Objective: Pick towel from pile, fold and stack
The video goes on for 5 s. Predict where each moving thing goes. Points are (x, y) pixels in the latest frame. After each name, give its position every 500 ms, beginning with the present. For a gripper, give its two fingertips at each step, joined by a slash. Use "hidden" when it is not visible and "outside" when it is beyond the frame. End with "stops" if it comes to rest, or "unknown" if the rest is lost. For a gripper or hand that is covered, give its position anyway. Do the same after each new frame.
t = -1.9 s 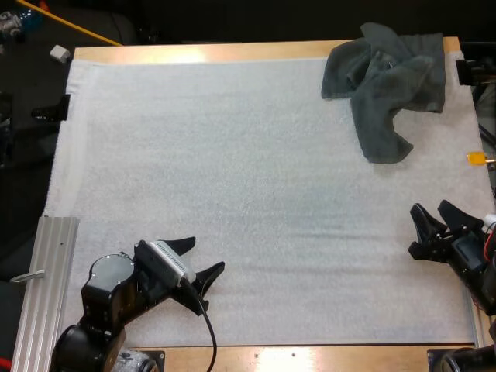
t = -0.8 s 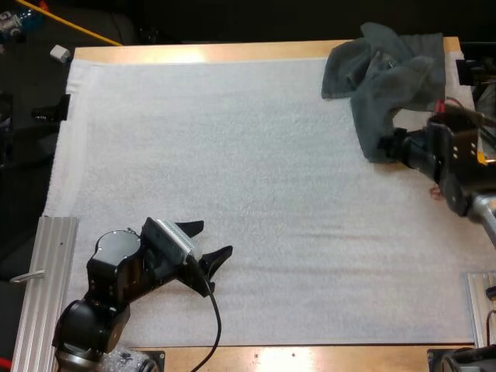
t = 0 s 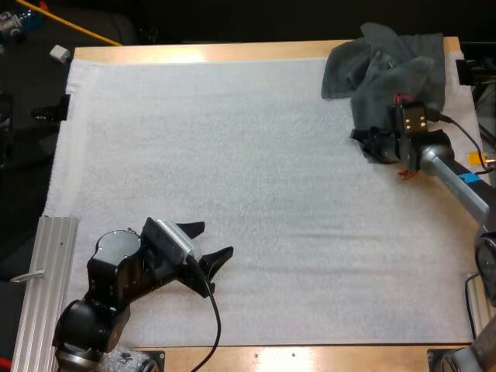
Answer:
dark grey towel: (385, 105) (385, 105) (377, 132) (381, 165) (364, 186) (327, 197) (291, 208) (270, 213) (265, 214) stops
robot's left gripper: (207, 227)/(233, 246) (208, 228)/(233, 247) (208, 228)/(233, 247) (208, 224)/(233, 244) (206, 226)/(232, 245) (206, 225)/(232, 244) (206, 225)/(232, 244) (206, 225)/(232, 244) (205, 228)/(231, 247) (194, 250)/(222, 264) (194, 252)/(222, 266)
robot's right gripper: (370, 106)/(393, 105) (381, 103)/(382, 103) (393, 66)/(394, 66) (403, 76)/(404, 76) (334, 149)/(334, 149) (288, 181)/(288, 181) (246, 159)/(246, 159) (245, 114)/(264, 103) (269, 149)/(294, 131) (289, 189)/(312, 171) (303, 193)/(326, 179)

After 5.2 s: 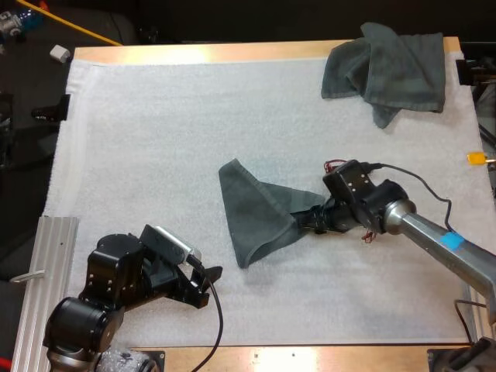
dark grey towel: (265, 214) (265, 214) (265, 214) (265, 214) (265, 214) (265, 214) (265, 214) (272, 206) (296, 178) (275, 207) (264, 220)
robot's right gripper: (301, 193)/(323, 181) (293, 183)/(307, 177) (298, 180)/(298, 179) (334, 145)/(334, 145) (324, 173)/(344, 163) (302, 192)/(326, 183) (294, 195)/(316, 187) (299, 187)/(300, 186) (311, 112)/(312, 111) (266, 175)/(268, 174) (241, 182)/(244, 179)

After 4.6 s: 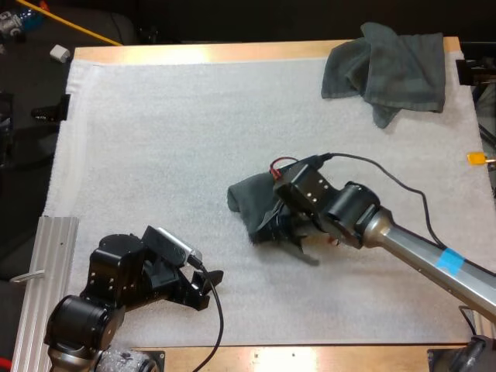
dark grey towel: (271, 212) (262, 222) (259, 227) stops
robot's right gripper: (259, 192)/(260, 192) (239, 188)/(247, 181) (257, 214)/(282, 192) (274, 250)/(298, 232) (259, 250)/(282, 237) (263, 242)/(270, 239) (265, 222)/(265, 222) (287, 224)/(290, 223) (283, 244)/(306, 235) (265, 244)/(286, 237) (262, 242)/(274, 239)

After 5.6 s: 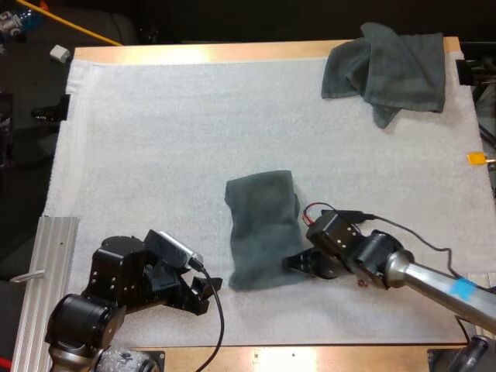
dark grey towel: (264, 231) (267, 235) (267, 235) (267, 235) (267, 235) (267, 235) (266, 234) (266, 232) (276, 239) stops
robot's left gripper: (194, 264)/(222, 277) (199, 262)/(226, 275) (222, 259)/(247, 266) (208, 276)/(233, 286) (208, 279)/(233, 288) (208, 279)/(233, 288) (208, 279)/(233, 288) (208, 279)/(233, 288) (212, 272)/(237, 281) (228, 274)/(253, 282) (238, 284)/(263, 291)
robot's right gripper: (285, 236)/(285, 236) (329, 244)/(329, 244) (331, 245)/(331, 245) (305, 236)/(316, 231) (289, 247)/(310, 239) (281, 254)/(301, 248) (278, 252)/(291, 249) (287, 248)/(288, 247) (316, 250)/(317, 250) stops

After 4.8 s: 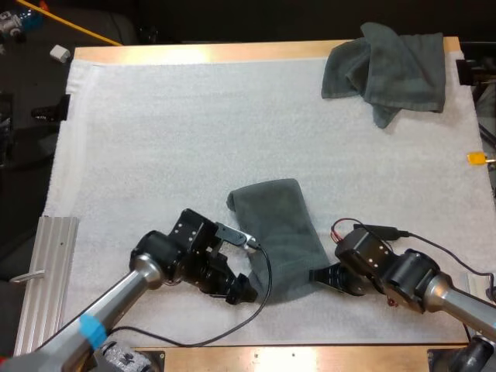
dark grey towel: (278, 241) (279, 243) (275, 244) (284, 254) (288, 279) (273, 274) (271, 256) (269, 239) (270, 233) stops
robot's left gripper: (235, 281)/(261, 289) (250, 291)/(268, 294) (253, 294)/(253, 294) (253, 266)/(253, 266) (241, 286)/(241, 286) (252, 251)/(252, 252) (249, 209)/(250, 209) (241, 191)/(244, 191) (232, 170)/(253, 171) (223, 177)/(245, 181) (194, 211)/(219, 219)
robot's right gripper: (318, 251)/(319, 250) (317, 251)/(318, 250) (319, 248)/(320, 248) (348, 225)/(349, 224) (357, 259)/(358, 258) (333, 223)/(334, 223) (332, 181)/(333, 181) (329, 155)/(330, 155) (313, 132)/(339, 134) (328, 151)/(355, 146) (325, 184)/(333, 181)

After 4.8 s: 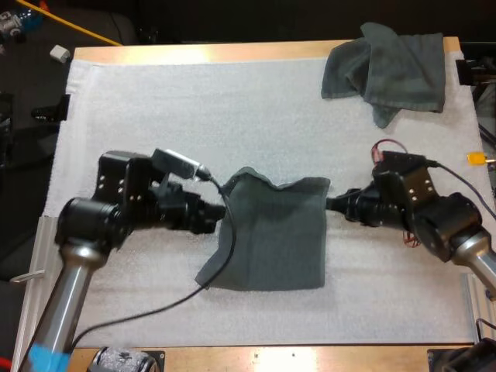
robot's left gripper: (205, 196)/(229, 203) (183, 235)/(209, 245) (179, 246)/(205, 256) (179, 246)/(205, 256) (179, 247)/(205, 256) (179, 247)/(205, 256) (180, 247)/(206, 256) (181, 247)/(207, 257) (181, 250)/(207, 259) (182, 269)/(207, 276) (182, 271)/(207, 278)
robot's right gripper: (332, 173)/(348, 169) (317, 191)/(317, 191) (290, 189)/(290, 189) (284, 172)/(284, 172) (281, 165)/(283, 164) (278, 141)/(278, 141) (287, 110)/(287, 109) (323, 134)/(324, 134) (339, 245)/(366, 230) (335, 282)/(360, 272) (312, 282)/(335, 278)

